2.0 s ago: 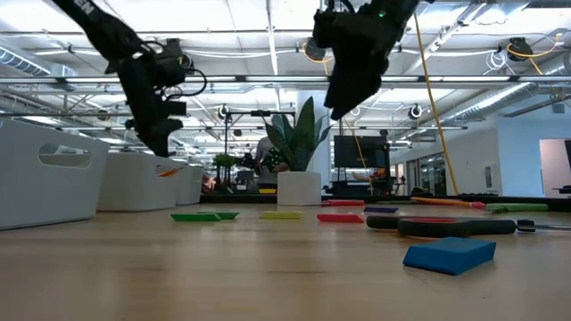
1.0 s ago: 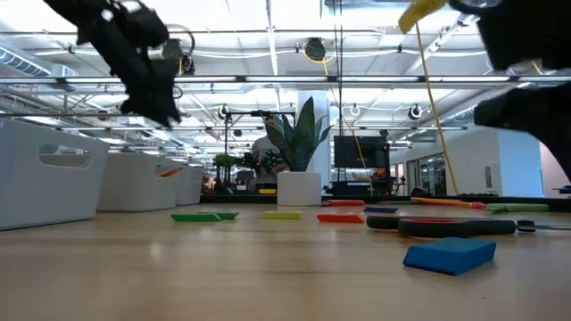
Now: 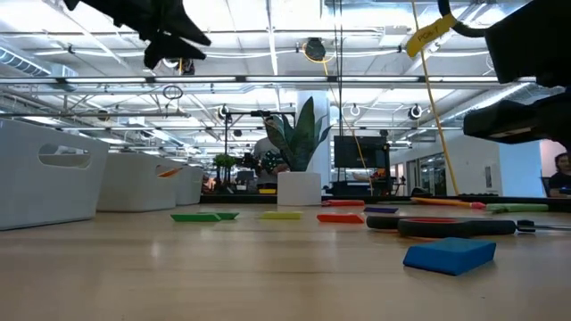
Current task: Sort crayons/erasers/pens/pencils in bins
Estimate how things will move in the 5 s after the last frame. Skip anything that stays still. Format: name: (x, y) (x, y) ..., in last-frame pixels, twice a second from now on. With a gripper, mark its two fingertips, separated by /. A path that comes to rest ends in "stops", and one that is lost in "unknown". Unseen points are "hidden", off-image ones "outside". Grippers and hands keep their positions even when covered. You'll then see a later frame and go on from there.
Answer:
black and red scissors: (464, 226) (464, 226) (464, 226) (464, 226) (464, 226) (464, 226) (464, 226) (464, 226) (471, 225) (480, 225) (480, 225)
robot's left gripper: (206, 57)/(211, 44) (226, 27)/(229, 7) outside outside outside (210, 89)/(210, 88) (157, 162)/(157, 163) (151, 175)/(154, 176) (153, 140)/(162, 139) (145, 127)/(154, 122) (163, 129)/(171, 121)
robot's right gripper: outside (344, 17)/(344, 19) outside outside outside outside/(311, 8) (349, 110)/(342, 118) (427, 177)/(388, 176) (369, 211)/(357, 205) (383, 170)/(380, 172) (421, 197)/(417, 196)

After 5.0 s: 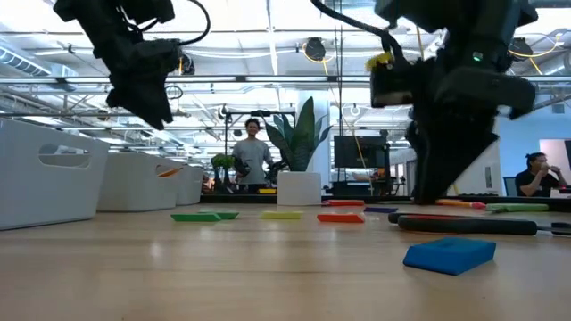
black and red scissors: (480, 225) (446, 181) (413, 137) (365, 41) (337, 15) (315, 20) (255, 21) (106, 51) (57, 116) hidden hidden
robot's left gripper: (163, 129)/(171, 121) (194, 109)/(200, 99) (215, 86)/(220, 73) outside (318, 5)/outside (327, 6)/outside (288, 2)/outside (53, 52)/(52, 49) outside outside (102, 55)/(100, 39)
robot's right gripper: (421, 197)/(417, 196) (449, 230)/(445, 229) (380, 162)/(379, 163) (345, 6)/(346, 7) outside outside outside (390, 18)/(393, 30) (406, 25)/(407, 40) (439, 3)/(431, 23) (466, 2)/(465, 4)

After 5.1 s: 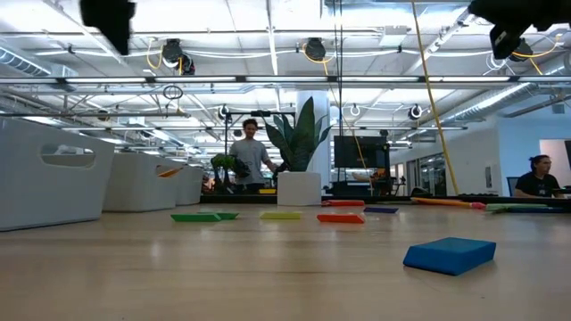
robot's left gripper: (125, 55)/(126, 40) (188, 46)/(188, 30) (137, 22)/(136, 20) (111, 18)/(110, 16) (127, 0)/outside stops
robot's right gripper: outside/(470, 0) outside (446, 55)/(446, 55) (446, 70)/(446, 70) (446, 70)/(446, 70) (446, 70)/(446, 70) (446, 70)/(446, 70) (446, 70)/(446, 70) (448, 69)/(448, 70) (447, 108)/(447, 108) (447, 154)/(457, 153)

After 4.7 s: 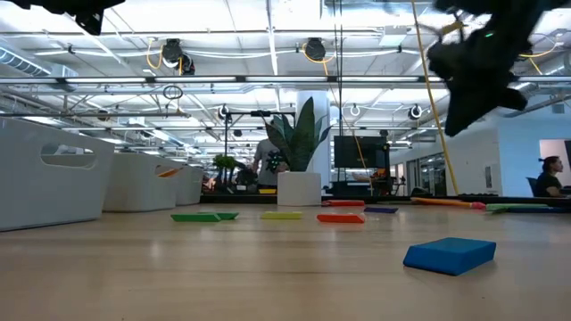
light green scissors: (517, 208) (517, 208) (517, 208) (519, 208) (521, 205) (416, 143) (309, 170) (294, 205) (291, 209) stops
robot's right gripper: (446, 125)/(446, 125) (457, 162)/(474, 159) (477, 194)/(493, 192) (498, 205)/(502, 205) (482, 189)/(485, 189) (393, 129)/(395, 129) (298, 160)/(299, 161) (278, 197)/(279, 197) (305, 127)/(307, 130) (364, 162)/(364, 162) (354, 189)/(354, 188)

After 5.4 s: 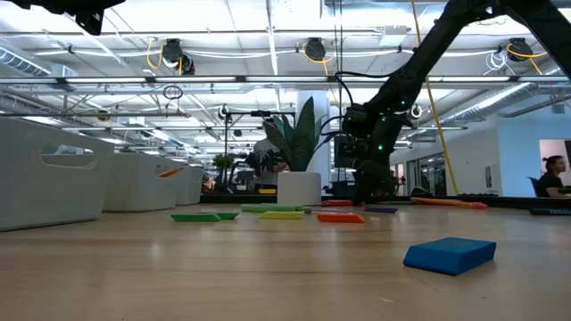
red pen: (344, 203) (350, 172) (347, 144) (330, 153) (318, 185) (315, 196) (313, 205) stops
robot's right gripper: (369, 204)/(368, 203) (367, 180)/(366, 180) (363, 131)/(363, 131) (339, 144)/(340, 144) (318, 176)/(319, 176) (323, 190)/(328, 189) (392, 142)/(392, 142) (393, 188)/(389, 186) (393, 187)/(390, 185) (404, 196)/(401, 194) (401, 196)/(400, 196)

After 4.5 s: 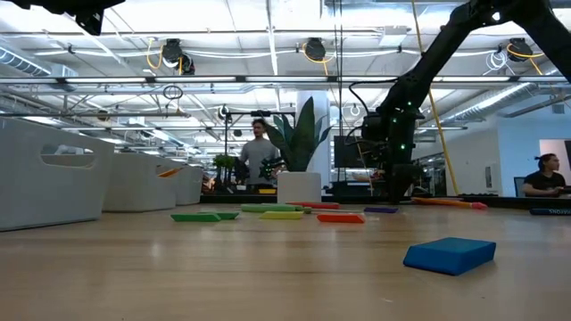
purple scissors: (421, 202) (419, 198) (416, 193) (381, 179) (358, 186) (352, 205) stops
orange pencil with pink eraser cap: (449, 202) (444, 199) (439, 195) (459, 204) (480, 210) (495, 211) stops
robot's right gripper: (404, 196)/(401, 194) (401, 196)/(400, 196) (387, 179)/(385, 179) (343, 122)/(342, 123) (286, 166)/(287, 166) (297, 121)/(297, 122) (316, 86)/(315, 88) (267, 68)/(268, 73) (283, 145)/(288, 145) (289, 185)/(299, 182) (314, 91)/(316, 96)

